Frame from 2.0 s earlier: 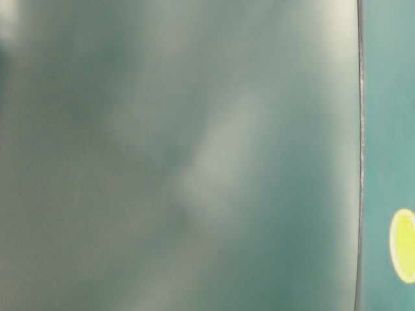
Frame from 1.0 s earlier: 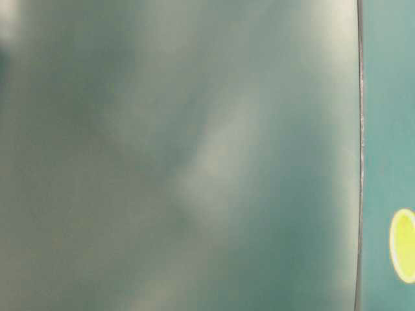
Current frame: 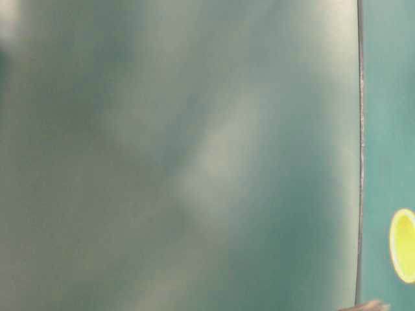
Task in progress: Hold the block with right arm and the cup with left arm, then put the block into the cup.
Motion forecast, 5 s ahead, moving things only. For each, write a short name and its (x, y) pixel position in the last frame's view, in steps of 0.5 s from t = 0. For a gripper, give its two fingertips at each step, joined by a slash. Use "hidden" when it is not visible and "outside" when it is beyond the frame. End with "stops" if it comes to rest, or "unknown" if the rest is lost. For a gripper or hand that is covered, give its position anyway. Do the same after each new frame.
yellow-orange plastic cup: (407, 246) (407, 246) (408, 246) (407, 231) (399, 165) (394, 149) (395, 148) (395, 148) (395, 148) (395, 147) (392, 143)
small orange block: hidden hidden hidden hidden hidden hidden hidden hidden hidden (286, 34) (284, 105)
left gripper: outside outside outside outside outside outside outside outside outside (283, 41)/(288, 28) (279, 113)/(284, 99)
right gripper: (402, 310)/(386, 306) (414, 292)/(414, 274) (414, 250)/(414, 240) (414, 225)/(414, 220) (414, 149)/(414, 154) (414, 132)/(414, 139) (414, 130)/(414, 137) (414, 131)/(414, 138) (414, 131)/(414, 138) (414, 130)/(414, 137) (414, 127)/(414, 135)

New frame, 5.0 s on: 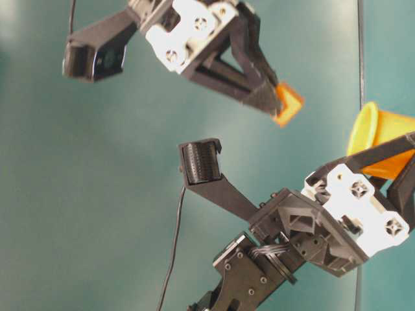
yellow-orange plastic cup: (393, 144) (375, 125) (378, 138) (374, 139) (368, 134) stops
small orange block: (284, 104) (281, 129) (283, 127) hidden hidden hidden hidden hidden hidden hidden hidden
left gripper: (279, 112)/(285, 98) (275, 137)/(281, 123) (277, 136)/(283, 121) (277, 137)/(285, 121) (276, 139)/(286, 121) (271, 140)/(282, 123) (258, 145)/(270, 128) (240, 142)/(254, 126) (230, 144)/(245, 128) stops
right gripper: (414, 129)/(414, 136) (412, 100)/(398, 109) (414, 113)/(401, 121) (410, 114)/(396, 122) (403, 108)/(389, 117) stops

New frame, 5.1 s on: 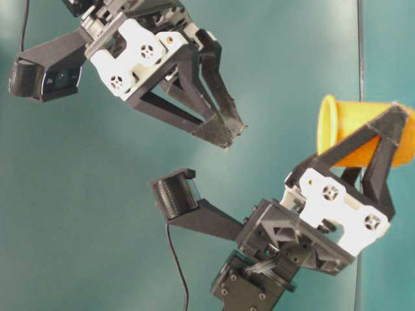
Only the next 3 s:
left gripper: (228, 146)/(243, 130) (228, 146)/(243, 130) (194, 148)/(212, 131) (185, 151)/(203, 135) stops

